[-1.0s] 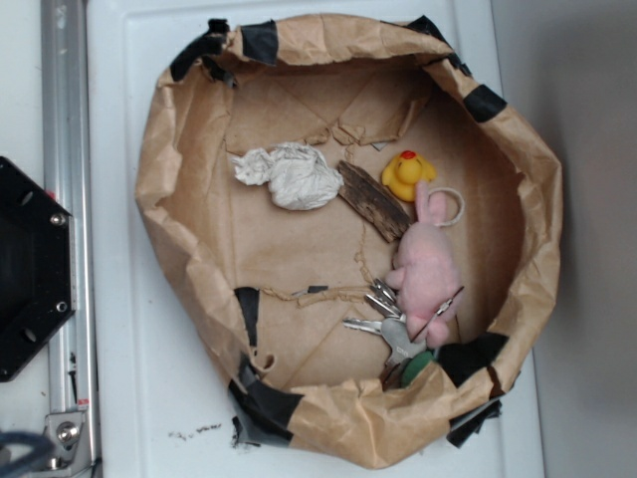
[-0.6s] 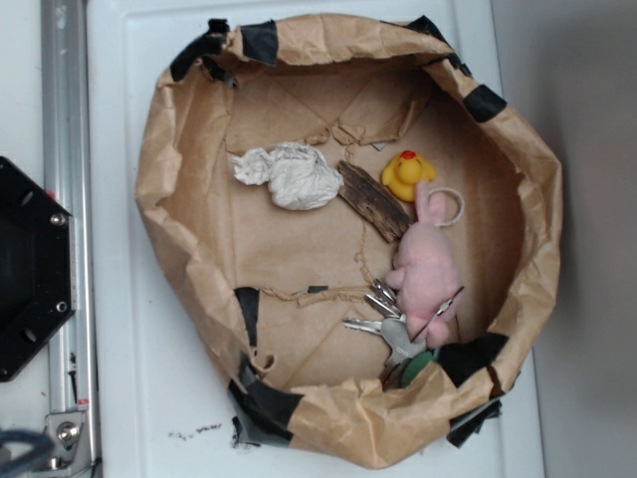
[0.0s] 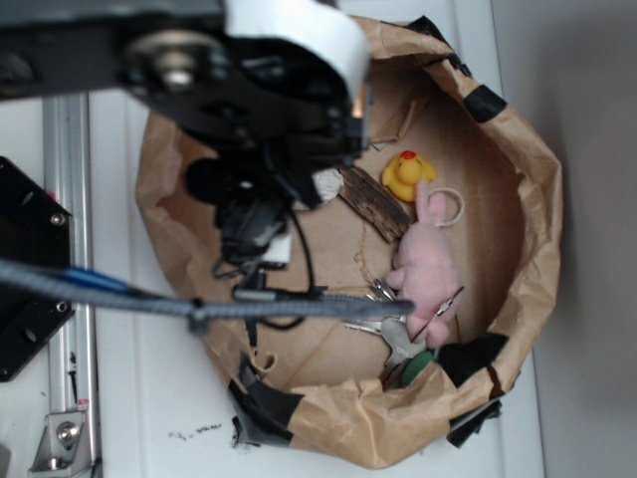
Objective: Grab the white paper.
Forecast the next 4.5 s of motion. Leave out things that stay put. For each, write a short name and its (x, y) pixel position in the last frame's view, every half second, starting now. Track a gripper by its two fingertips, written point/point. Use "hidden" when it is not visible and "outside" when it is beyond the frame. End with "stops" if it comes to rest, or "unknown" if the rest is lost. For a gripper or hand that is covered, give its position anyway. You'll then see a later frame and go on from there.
crumpled white paper: (291, 176) hidden hidden hidden hidden hidden hidden hidden hidden (311, 151)
black robot gripper: (271, 105)/(261, 199) (292, 148)/(281, 234) (297, 142)/(286, 234) (303, 136)/(290, 234) (290, 129)/(278, 224) (277, 127)/(265, 215) (279, 139)/(269, 221) (303, 129)/(290, 210) (324, 129)/(309, 204) (328, 125)/(312, 190)

